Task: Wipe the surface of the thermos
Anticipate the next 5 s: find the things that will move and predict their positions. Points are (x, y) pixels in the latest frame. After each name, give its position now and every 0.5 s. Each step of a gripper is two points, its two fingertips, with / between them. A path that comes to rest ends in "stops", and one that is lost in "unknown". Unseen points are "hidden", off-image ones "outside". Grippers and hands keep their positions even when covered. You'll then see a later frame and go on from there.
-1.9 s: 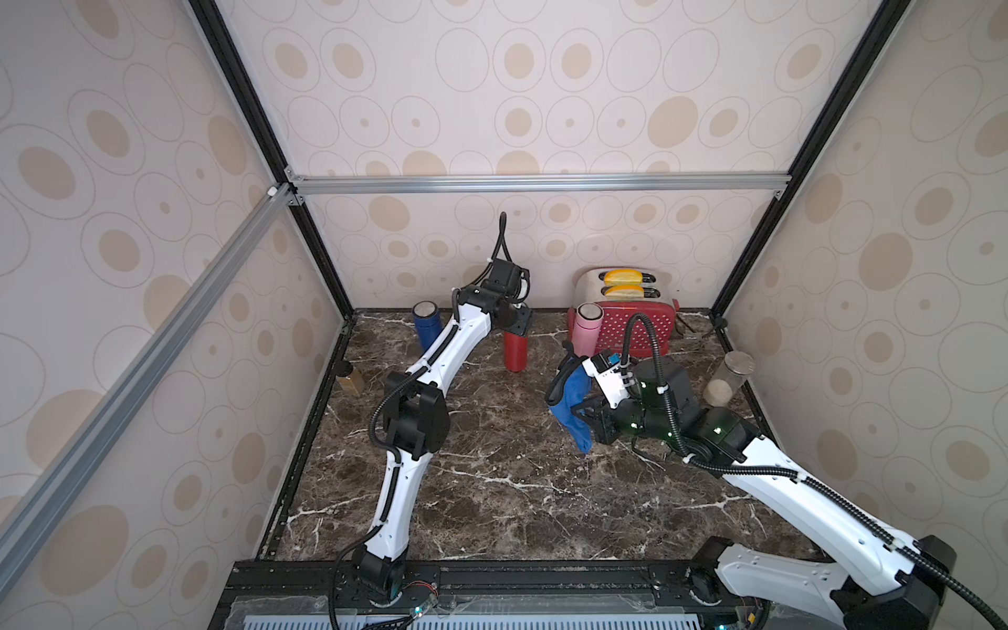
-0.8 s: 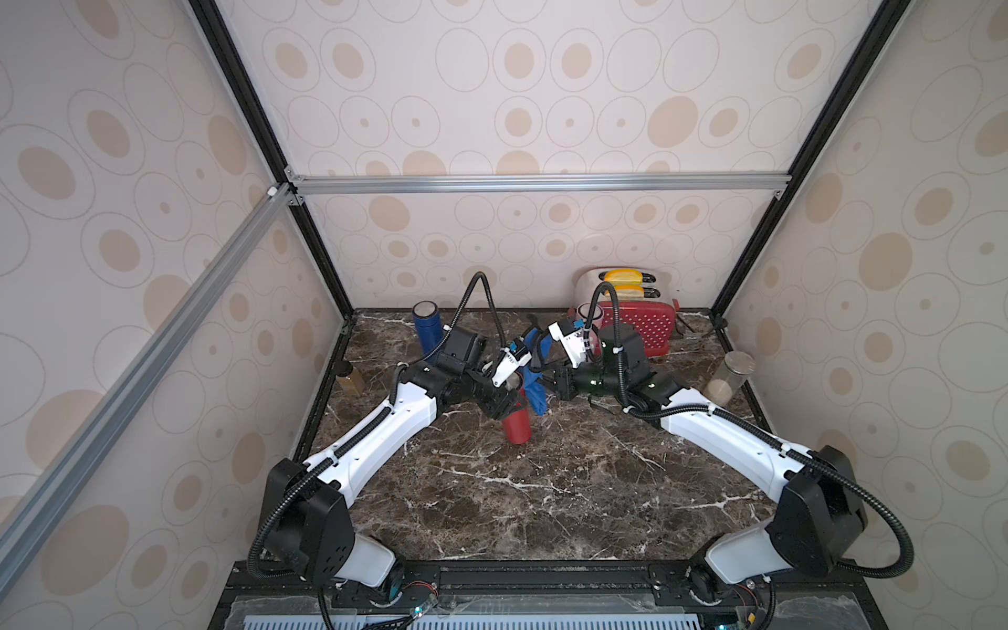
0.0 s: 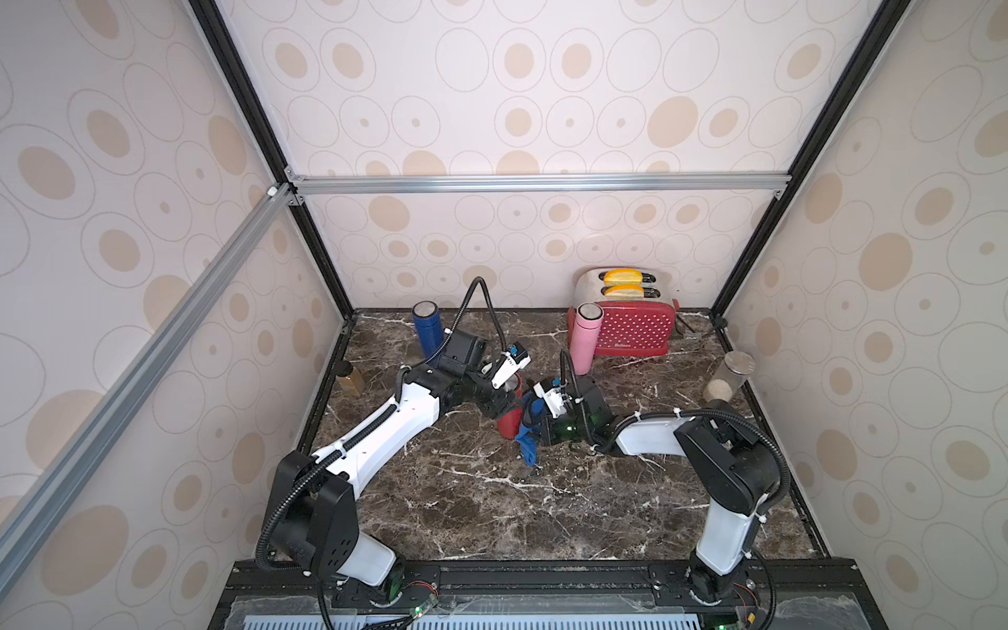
blue cloth: (531, 425) (533, 406) (533, 412) (534, 408) (530, 425) (522, 420) (522, 412) (539, 414) (543, 417) (523, 413) (506, 414)
left gripper: (501, 408)/(523, 397) (499, 410)/(521, 399) (497, 409)/(519, 399) (497, 409)/(519, 403) (496, 407)/(519, 406) (495, 401)/(517, 404) (497, 396)/(519, 398) (503, 389)/(525, 391) stops
right gripper: (526, 411)/(529, 417) (527, 397)/(530, 403) (527, 402)/(530, 408) (528, 399)/(532, 406) (524, 413)/(527, 419) (515, 410)/(520, 416) (518, 403)/(523, 409) (533, 402)/(539, 407) (534, 406)/(541, 408) (515, 408)/(523, 407) (500, 410)/(508, 408)

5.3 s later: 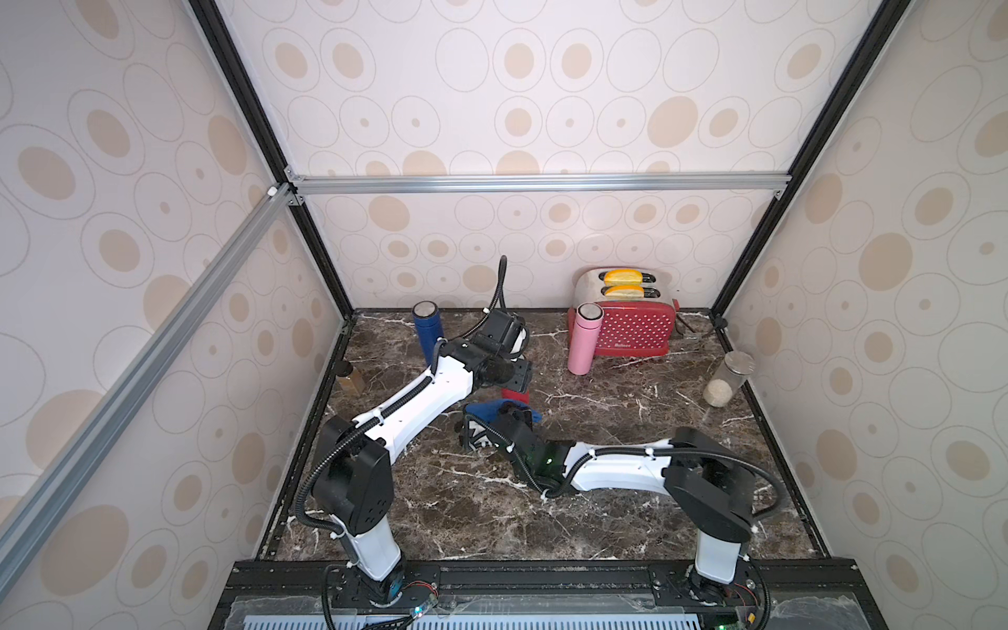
blue cloth: (499, 413) (495, 410) (495, 401) (506, 402) (522, 402) (539, 378) (521, 391) (523, 397) (522, 405) (523, 395) (515, 405)
right gripper: (496, 411)/(504, 408) (497, 408)/(505, 405) (500, 398)/(508, 396) (508, 398)/(516, 397) (517, 398)/(525, 397) (524, 381)/(532, 381) (512, 389)/(520, 387) (513, 394)/(521, 392) (513, 402)/(521, 401) (513, 394)/(521, 393) (508, 403)/(516, 401)

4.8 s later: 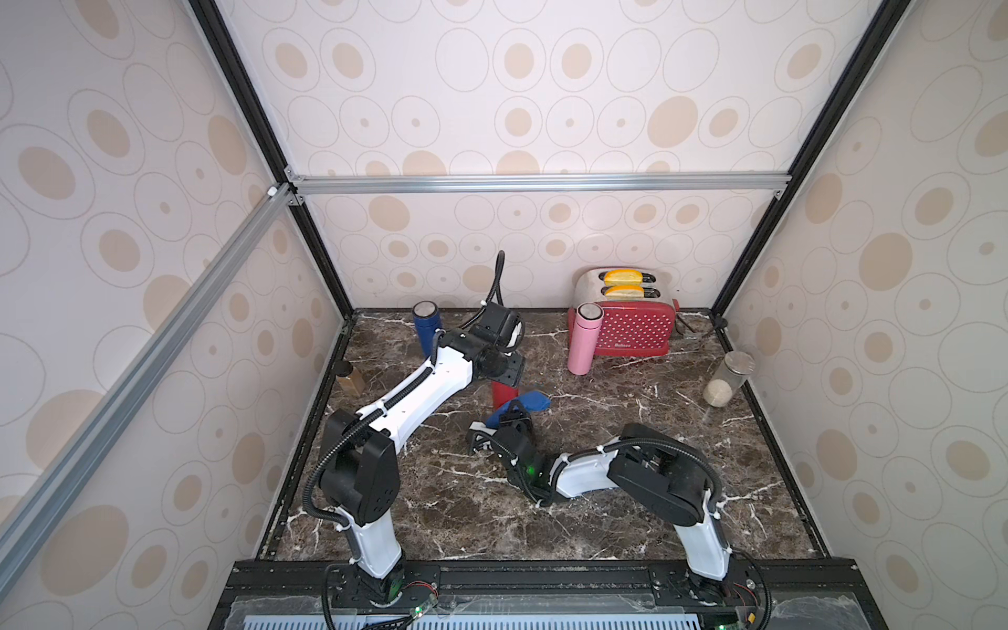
red thermos: (504, 384) (504, 384) (505, 384) (507, 385) (508, 392) (514, 413) (518, 425) (520, 432) stops
blue cloth: (520, 406) (509, 403) (491, 398) (512, 419) (568, 421) (572, 432) (560, 427) (547, 421) (545, 432) (507, 376) (542, 413)
left gripper: (496, 376)/(518, 380) (496, 376)/(518, 380) (496, 376)/(519, 380) (497, 377)/(519, 380) (497, 385)/(519, 386) (501, 412)/(524, 402) (506, 428)/(527, 415) (509, 436)/(529, 422) (510, 436)/(531, 422) (518, 441)/(532, 424) (520, 441)/(534, 424)
right gripper: (512, 405)/(520, 403) (502, 400)/(510, 398) (493, 394)/(501, 393) (512, 416)/(520, 415) (563, 416)/(571, 418) (561, 420)/(568, 420) (551, 413)/(556, 416) (539, 406)/(543, 411) (539, 417)/(543, 422) (520, 378)/(523, 384) (535, 405)/(540, 409)

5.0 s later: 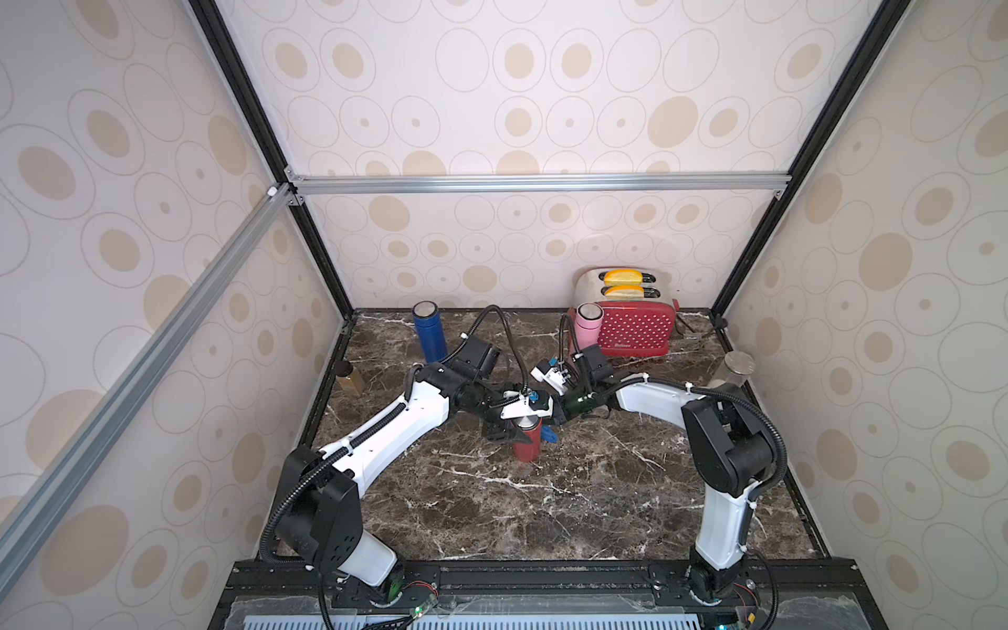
blue cloth: (542, 413) (517, 386) (539, 408) (547, 430) (552, 441) (555, 430) (562, 433) (565, 435) stops
right gripper: (535, 405)/(540, 409) (524, 387)/(528, 394) (537, 406)/(542, 411) (542, 422)/(547, 427) (544, 430)/(549, 434) (549, 419)/(553, 424) (555, 420)/(559, 425) (557, 421)/(562, 425) stops

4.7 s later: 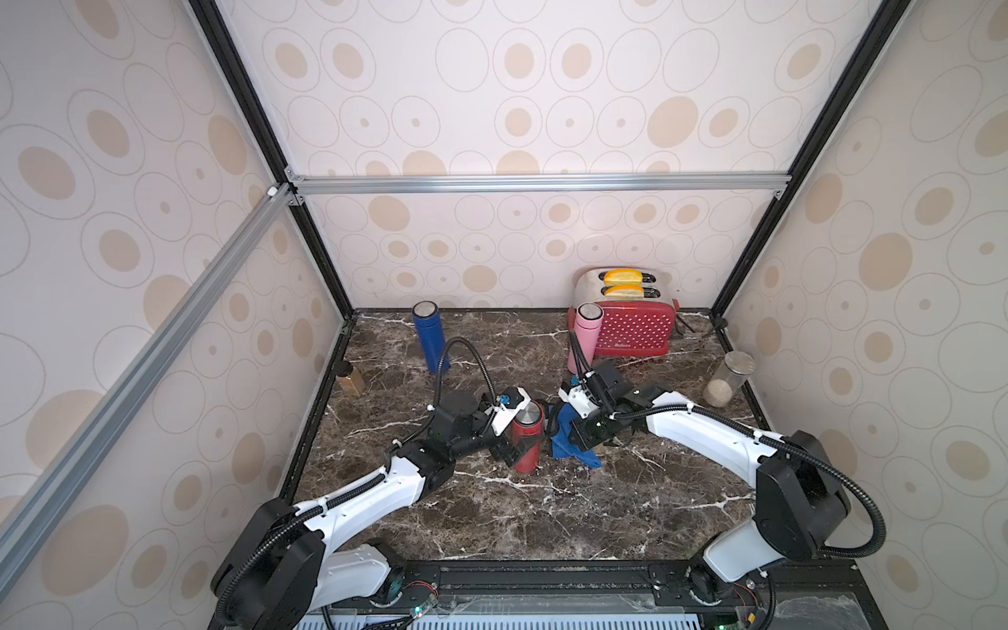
blue cloth: (572, 435) (574, 435) (573, 430) (569, 418) (556, 409) (548, 407) (542, 405) (536, 403) (531, 402) stops
right gripper: (562, 417)/(567, 422) (564, 416)/(569, 421) (564, 411)/(569, 415) (560, 398)/(566, 403) (549, 389)/(556, 393) (540, 388)/(547, 392) (534, 388)/(540, 393) (529, 388)/(535, 393) stops

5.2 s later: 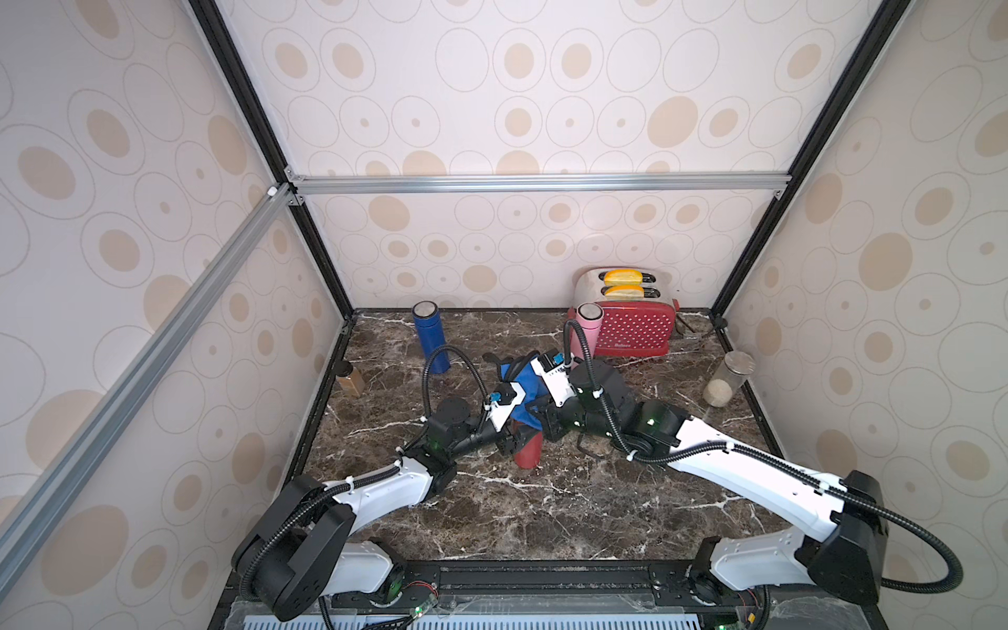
red thermos: (531, 435) (523, 423) (514, 410) (491, 394) (488, 389) (485, 386) stops
blue cloth: (524, 394) (561, 395) (589, 396) (564, 402) (554, 387) (547, 375) (547, 379) (545, 381) (541, 382) (541, 388) (535, 389)
left gripper: (534, 439)/(531, 424) (523, 416)/(511, 404) (507, 393)/(489, 386) (458, 376)/(447, 372) (452, 375)/(442, 372) (447, 373)/(438, 372) (448, 372)/(438, 371) (448, 371)/(437, 370) (445, 370)/(435, 369) (447, 367)/(436, 367) (449, 362)/(434, 362)
right gripper: (518, 383)/(524, 387) (553, 379)/(559, 384) (580, 377)/(586, 382) (556, 383)/(562, 387) (548, 372)/(554, 377) (542, 364)/(546, 369) (541, 367)/(546, 371) (539, 369)/(544, 373) (536, 370)/(541, 375) (536, 375)/(541, 380) (531, 376)/(535, 381)

